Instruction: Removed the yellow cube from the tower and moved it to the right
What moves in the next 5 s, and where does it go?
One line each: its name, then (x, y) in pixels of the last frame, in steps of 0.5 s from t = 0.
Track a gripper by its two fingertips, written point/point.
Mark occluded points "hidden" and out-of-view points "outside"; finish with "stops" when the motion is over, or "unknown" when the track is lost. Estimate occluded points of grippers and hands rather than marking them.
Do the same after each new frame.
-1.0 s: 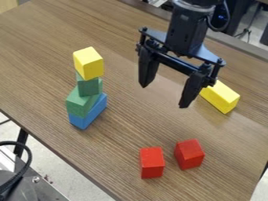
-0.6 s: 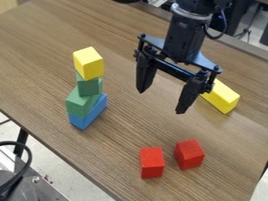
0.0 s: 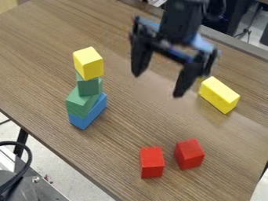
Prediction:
yellow cube: (88, 63) (88, 63) (88, 63) (88, 63) (91, 63) (98, 63) (97, 61) (117, 47) (159, 62) (162, 85) (161, 97)
black robot gripper: (137, 76)/(177, 97) (115, 53)/(157, 72) (80, 42)/(124, 55) (68, 50)/(114, 54) (75, 60)/(115, 60) (84, 68)/(113, 65) (83, 67)/(111, 65) (102, 51)/(132, 52) (144, 64)/(173, 71) (150, 84)/(175, 94) (150, 93)/(176, 104)

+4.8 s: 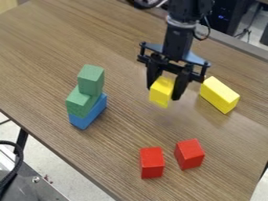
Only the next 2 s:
yellow cube: (162, 92) (161, 103) (160, 110) stops
black robot gripper: (150, 90)/(174, 99) (148, 99)/(179, 110) (147, 104)/(182, 116) (141, 73)/(181, 88) (138, 64)/(179, 81)

